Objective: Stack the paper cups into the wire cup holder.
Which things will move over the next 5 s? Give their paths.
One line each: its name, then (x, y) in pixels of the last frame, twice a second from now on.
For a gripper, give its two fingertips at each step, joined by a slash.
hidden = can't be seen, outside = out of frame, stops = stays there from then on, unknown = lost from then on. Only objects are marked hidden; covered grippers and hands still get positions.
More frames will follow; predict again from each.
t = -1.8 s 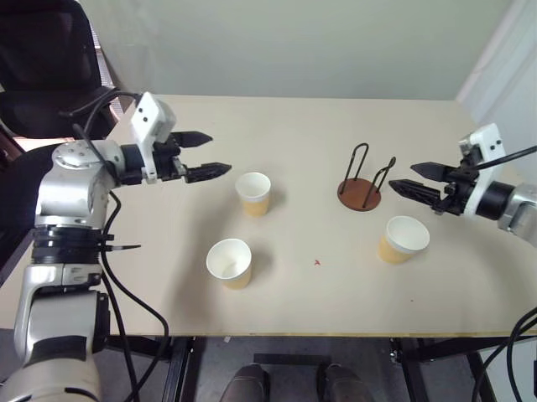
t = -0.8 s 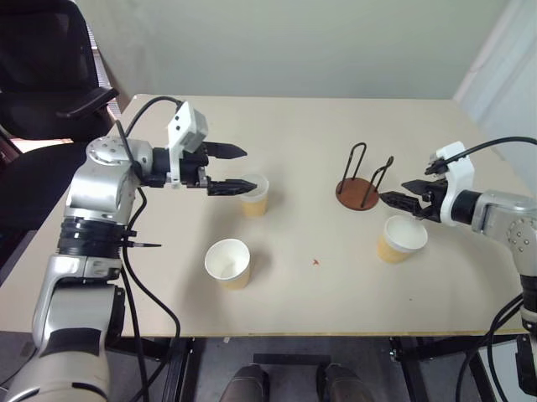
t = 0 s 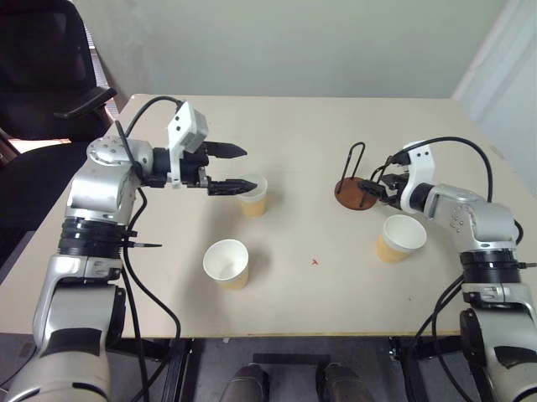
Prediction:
wire cup holder with wooden base: (362, 182) (357, 173) (337, 194) (311, 242) (312, 242) (311, 241) (311, 241) (311, 241) (314, 241) (331, 234) (336, 235)
tan and white paper cup: (226, 264) (226, 264) (226, 264) (226, 264) (226, 264) (226, 264) (223, 264) (223, 268) (265, 236) (310, 205) (311, 199)
left gripper: (248, 153)/(258, 186) (249, 167)/(255, 202) (252, 187)/(252, 225) (253, 199)/(248, 240) (236, 226)/(221, 269) (215, 259)/(188, 306) (233, 255)/(206, 297) (215, 285)/(211, 291) (255, 243)/(253, 250) (299, 204)/(297, 211) (300, 198)/(299, 204)
right gripper: (380, 178)/(357, 183) (364, 166)/(360, 169) (346, 186)/(343, 190) (319, 232)/(317, 238) (339, 210)/(335, 232) (360, 191)/(355, 221) (359, 184)/(356, 218) (360, 185)/(356, 219) (384, 193)/(383, 230) (401, 199)/(400, 236) (411, 201)/(408, 240)

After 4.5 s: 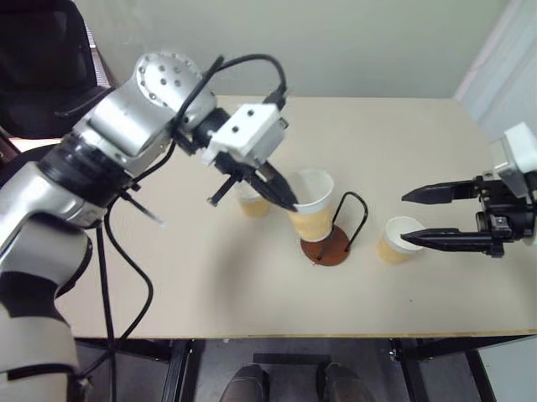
wire cup holder with wooden base: (331, 234) (336, 235) (342, 235) (355, 236) (369, 237) (370, 239) (368, 239) (366, 238) (365, 237) stops
tan and white paper cup: (310, 205) (311, 199) (329, 193) (344, 187) (355, 182) (371, 184) (380, 203) (373, 230) (370, 232) (367, 233) (364, 233)
tan and white paper cup: (402, 240) (407, 243) (411, 244) (414, 245) (416, 246) (418, 247) (419, 247) (418, 247) (418, 246) (417, 246) (444, 205)
tan and white paper cup: (253, 195) (257, 195) (260, 196) (263, 196) (263, 196) (264, 196) (265, 196) (265, 196) (264, 197) stops
left gripper: (299, 204)/(297, 211) (300, 198)/(299, 204) (320, 191)/(319, 198) (334, 186)/(333, 193) (343, 180)/(342, 188) (360, 182)/(358, 190) (363, 200)/(356, 209) (356, 194)/(340, 215) (336, 173)/(323, 203) (316, 152)/(306, 190) (293, 154)/(284, 196)
right gripper: (401, 199)/(400, 236) (411, 201)/(408, 240) (414, 206)/(409, 244) (415, 210)/(409, 248) (414, 211)/(409, 249) (418, 214)/(411, 252) (419, 220)/(411, 258) (420, 227)/(411, 260) (420, 237)/(411, 260) (419, 246)/(410, 260) (448, 211)/(436, 221)

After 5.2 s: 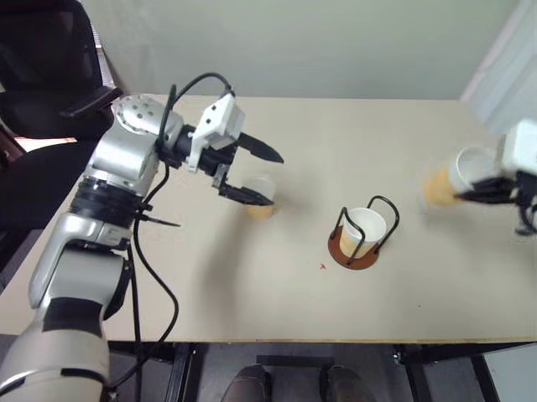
tan and white paper cup: (461, 178) (393, 185) (376, 199) (369, 215) (362, 230) (362, 230) (362, 230) (362, 230) (365, 231) stops
tan and white paper cup: (258, 197) (258, 197) (258, 197) (258, 197) (258, 197) (258, 197) (259, 197) (264, 194) (287, 180) (328, 173) (378, 180)
left gripper: (284, 162)/(274, 203) (279, 178)/(267, 218) (278, 176)/(266, 217) (278, 169)/(265, 211) (278, 161)/(265, 204) (259, 172)/(248, 205) (259, 191)/(249, 209) (261, 201)/(258, 207) (281, 188)/(279, 195) (318, 183)/(317, 190) (364, 188)/(362, 196)
right gripper: (468, 185)/(454, 196) (403, 192)/(394, 204) (389, 188)/(382, 203) (386, 172)/(379, 192) (383, 156)/(377, 180) (395, 150)/(390, 174) (396, 156)/(391, 181) (396, 167)/(391, 190) (405, 196)/(401, 217) (417, 211)/(413, 234) (449, 219)/(439, 245)

